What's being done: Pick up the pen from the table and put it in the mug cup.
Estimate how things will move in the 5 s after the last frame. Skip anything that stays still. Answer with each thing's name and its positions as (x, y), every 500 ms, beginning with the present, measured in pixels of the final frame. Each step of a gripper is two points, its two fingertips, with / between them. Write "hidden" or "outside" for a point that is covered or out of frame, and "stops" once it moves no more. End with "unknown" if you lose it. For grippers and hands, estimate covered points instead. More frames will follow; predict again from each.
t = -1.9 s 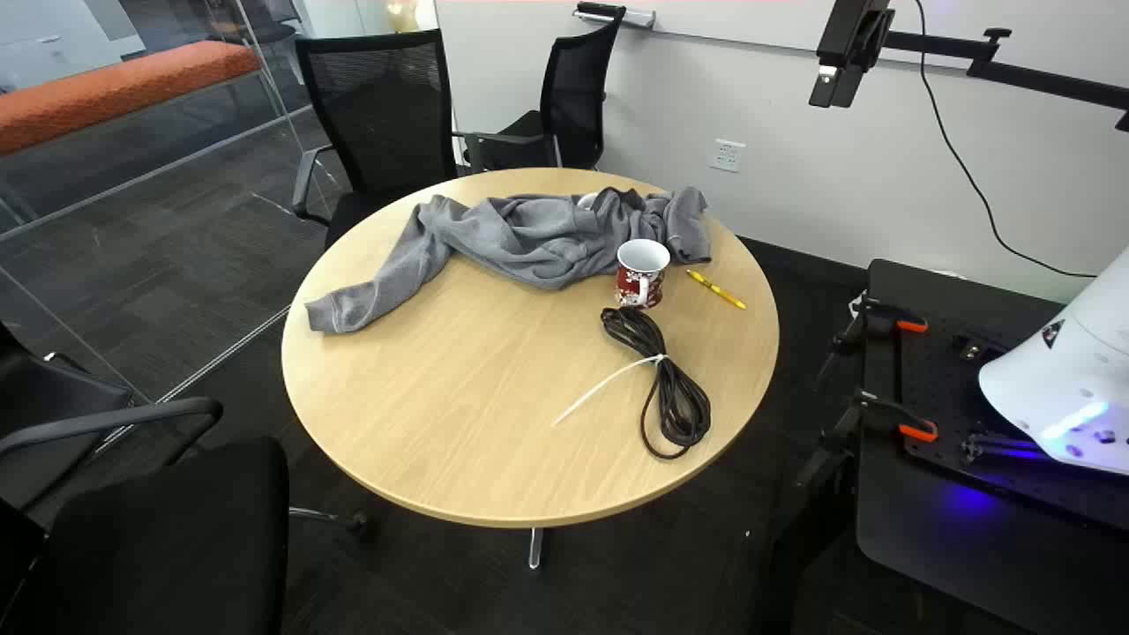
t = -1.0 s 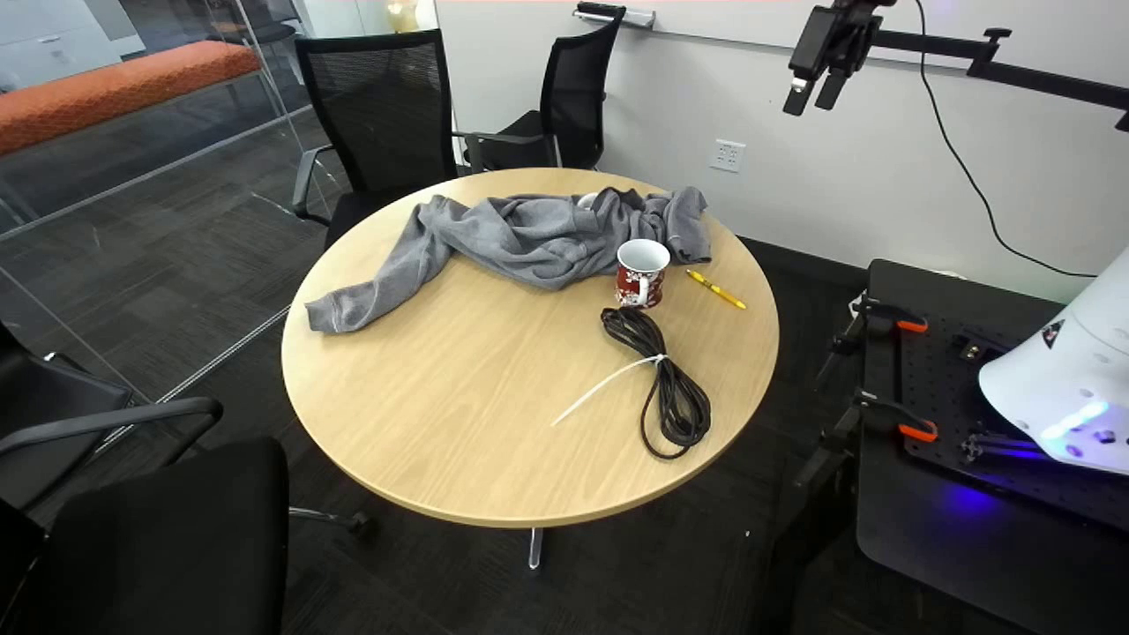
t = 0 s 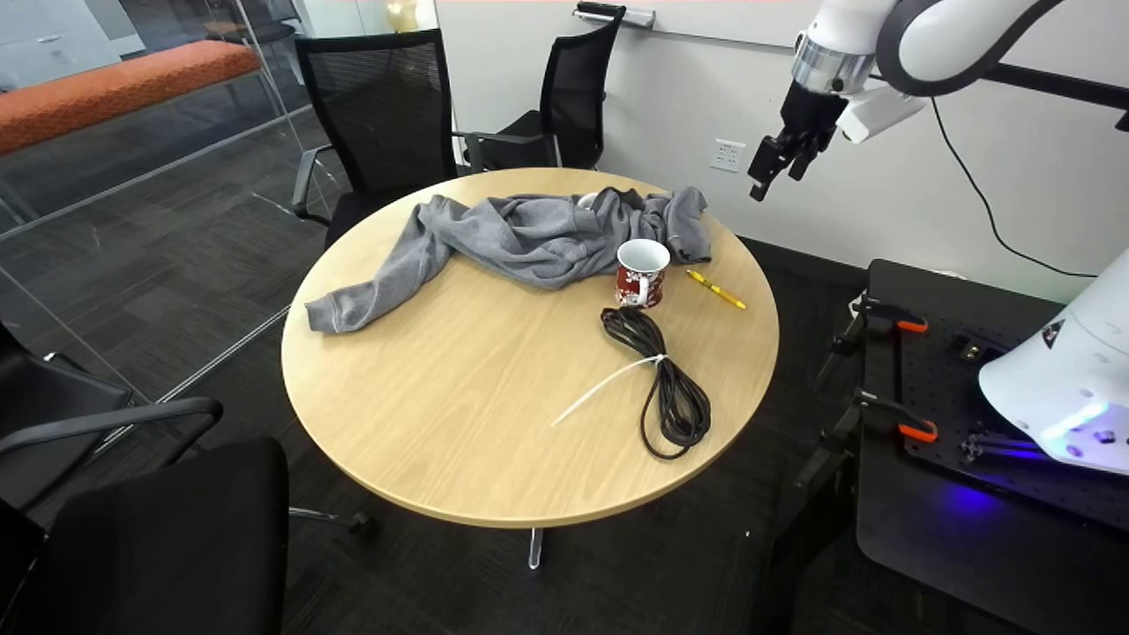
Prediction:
yellow pen: (714, 289) (714, 289) (714, 289) (714, 289) (714, 289) (714, 289) (714, 289) (715, 289) (716, 288) (715, 283) (723, 253)
gripper: (792, 177)/(758, 196) (781, 197)/(748, 217) (780, 201)/(747, 222) (776, 236)/(744, 256) (758, 269)/(727, 288) (749, 276)/(718, 294) (740, 276)/(709, 294) (726, 282)/(707, 294) (717, 283)/(712, 286) (715, 280)/(711, 282) (719, 247)/(715, 250)

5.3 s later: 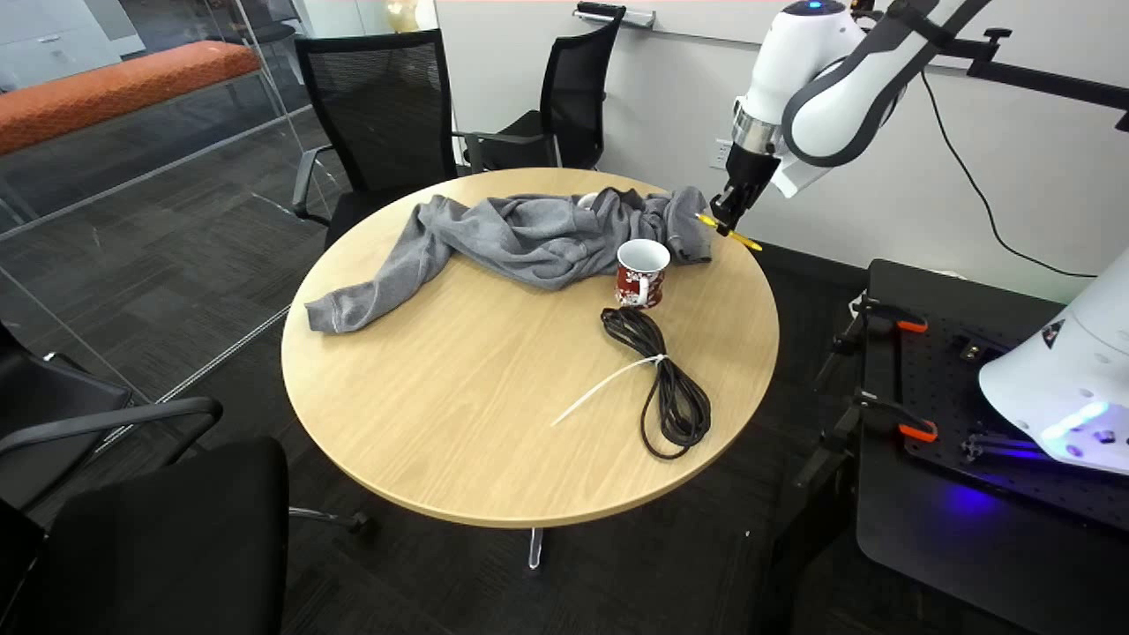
yellow pen: (729, 233) (729, 193) (717, 187) (716, 190) (705, 194) (681, 201) (662, 208) (647, 215) (644, 223) (646, 232) (649, 241)
gripper: (727, 228)/(723, 231) (728, 191)/(724, 194) (710, 183)/(709, 187) (717, 187)/(717, 191) (702, 195)/(703, 197) (680, 201)/(682, 204) (656, 203)/(658, 206) (641, 211)/(644, 215) (639, 223)/(641, 227) (643, 234)/(646, 238) (647, 244)/(650, 247)

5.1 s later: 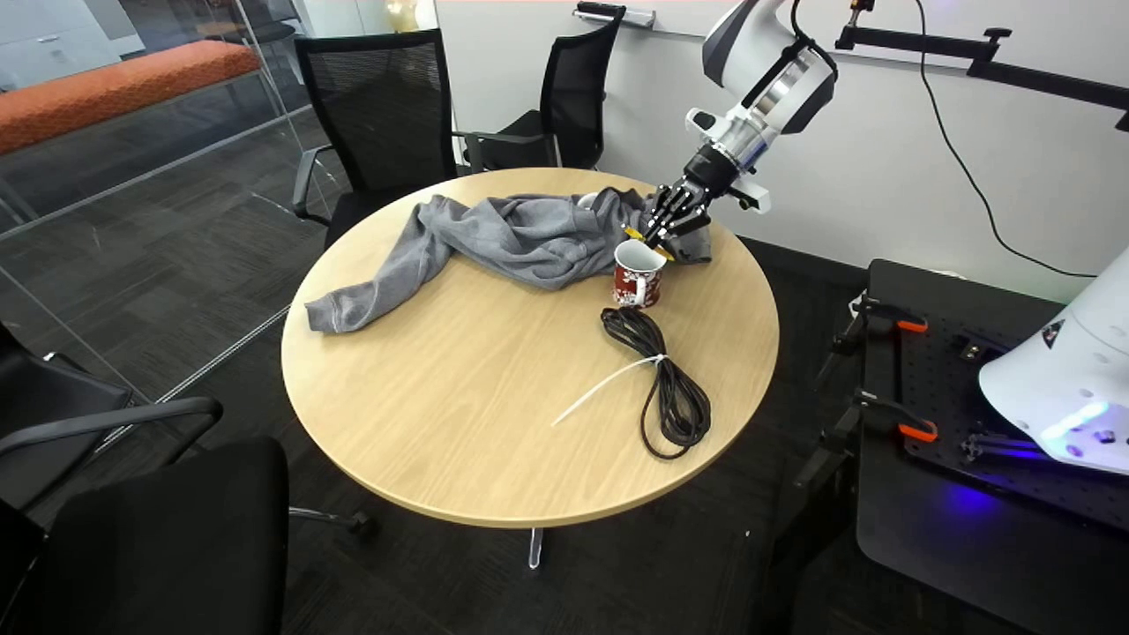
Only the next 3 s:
yellow pen: (649, 243) (650, 229) (650, 219) (647, 220) (638, 225) (634, 238) (636, 259)
gripper: (647, 244)/(651, 247) (650, 233)/(654, 237) (649, 219)/(653, 222) (646, 221)/(651, 225) (636, 228)/(641, 231) (630, 236)/(635, 239) (629, 237)/(650, 250)

